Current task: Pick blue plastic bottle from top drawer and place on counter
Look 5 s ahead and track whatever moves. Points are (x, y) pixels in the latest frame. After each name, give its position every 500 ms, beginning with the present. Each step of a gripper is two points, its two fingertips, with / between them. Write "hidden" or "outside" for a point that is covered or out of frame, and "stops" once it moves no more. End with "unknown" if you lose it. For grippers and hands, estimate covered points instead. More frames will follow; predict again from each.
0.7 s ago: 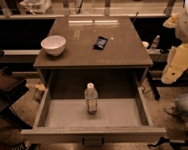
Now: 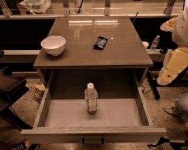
clear plastic bottle with white cap: (91, 99) (91, 99) (91, 99) (91, 99) (91, 99) (91, 99) (91, 99) (91, 99) (91, 98) (92, 98) (99, 86)
robot gripper with yellow fingers: (159, 83)/(161, 28) (151, 90)/(152, 37) (142, 96)/(143, 45) (133, 102)/(135, 54) (123, 104)/(127, 61) (112, 106)/(118, 68) (101, 108)/(108, 74) (91, 109)/(98, 79) (86, 105)/(93, 84) (85, 100)/(92, 86) (92, 87)/(98, 74)

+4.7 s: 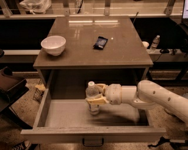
clear plastic bottle with white cap: (93, 98) (103, 80) (112, 61) (119, 46) (118, 40) (117, 36) stops
robot gripper with yellow fingers: (86, 100)/(92, 86) (95, 80)/(101, 67) (104, 61)/(111, 48) (111, 45)/(117, 34) (111, 37)/(118, 30) (110, 31)/(117, 26) stops

